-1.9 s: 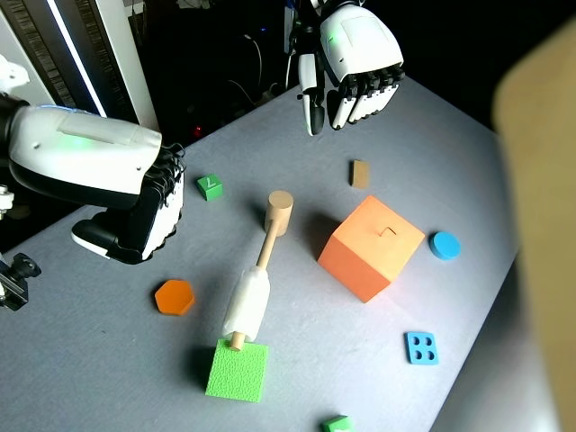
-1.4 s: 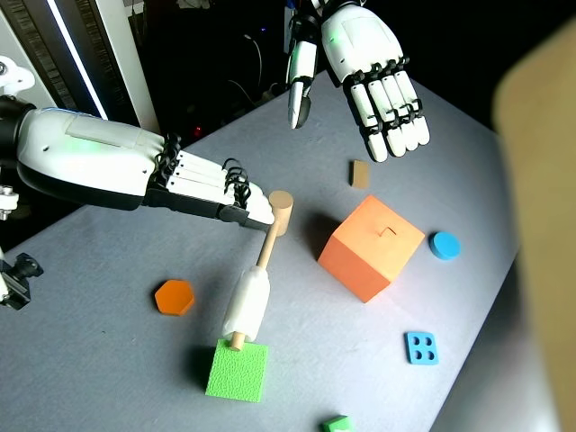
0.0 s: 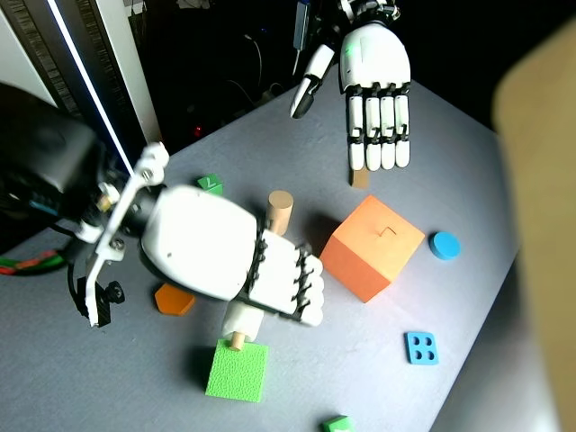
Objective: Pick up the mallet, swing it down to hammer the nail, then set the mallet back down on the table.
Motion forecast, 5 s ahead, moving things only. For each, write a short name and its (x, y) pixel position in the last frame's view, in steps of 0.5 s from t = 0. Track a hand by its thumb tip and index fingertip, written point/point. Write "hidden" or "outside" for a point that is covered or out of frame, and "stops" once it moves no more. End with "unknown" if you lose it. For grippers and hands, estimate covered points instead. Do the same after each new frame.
wooden mallet with white grip: (256, 274) (256, 274) (256, 274) (256, 274) (256, 274) (252, 273) (247, 272) (236, 270) (222, 267) (236, 266) (268, 266)
left robot hand: (239, 245)/(318, 265) (252, 263)/(321, 281) (248, 275)/(314, 292) (252, 279)/(320, 291) (250, 283)/(318, 294) (249, 283)/(291, 288) (247, 283)/(265, 281) (237, 280)/(249, 277) (225, 275)/(236, 273) (241, 273)/(252, 271) (274, 271)/(287, 269)
right robot hand: (295, 116)/(357, 168) (288, 128)/(344, 182) (288, 142)/(347, 195) (294, 148)/(355, 200) (300, 152)/(359, 203) (300, 155)/(359, 205) (301, 157)/(359, 207) stops

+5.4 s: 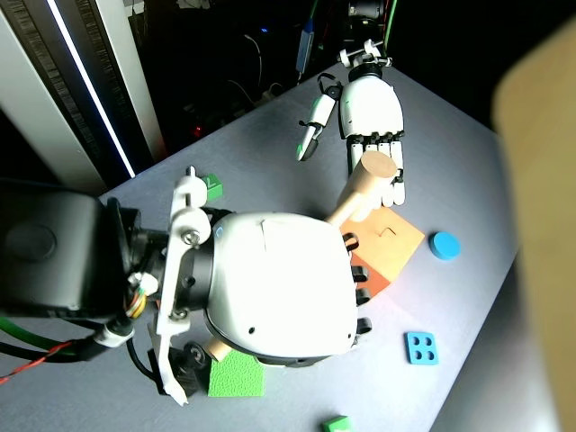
wooden mallet with white grip: (293, 266) (329, 268) (365, 269) (339, 277) (309, 280) (268, 268) (249, 254) (264, 250) (283, 256) (274, 275) (246, 275)
thin staple-shaped nail: (387, 231) hidden hidden hidden hidden (375, 236) stops
left robot hand: (301, 270)/(315, 268) (339, 271)/(353, 268) (376, 272)/(392, 268) (347, 278)/(362, 275) (315, 281)/(329, 279) (275, 267)/(290, 268) (257, 253)/(270, 259) (270, 247)/(285, 257) (286, 239)/(315, 255) (286, 239)/(327, 257) (282, 229)/(343, 248)
right robot hand: (301, 159)/(360, 208) (301, 159)/(360, 208) (301, 159)/(360, 208) (301, 160)/(360, 208) (301, 160)/(360, 208) (301, 160)/(360, 208) (301, 159)/(360, 209) (309, 156)/(373, 204) (317, 153)/(387, 201) (313, 148)/(386, 199) (317, 145)/(394, 196)

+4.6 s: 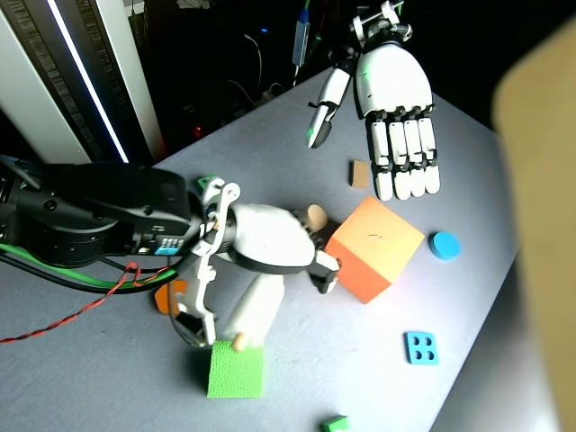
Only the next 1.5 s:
wooden mallet with white grip: (270, 279) (240, 274) stops
left robot hand: (284, 239)/(328, 257) (281, 227)/(347, 246) (224, 245)/(265, 263) (167, 263)/(182, 281)
right robot hand: (311, 147)/(385, 199) (319, 145)/(396, 195) (329, 148)/(381, 176) (339, 151)/(366, 157)

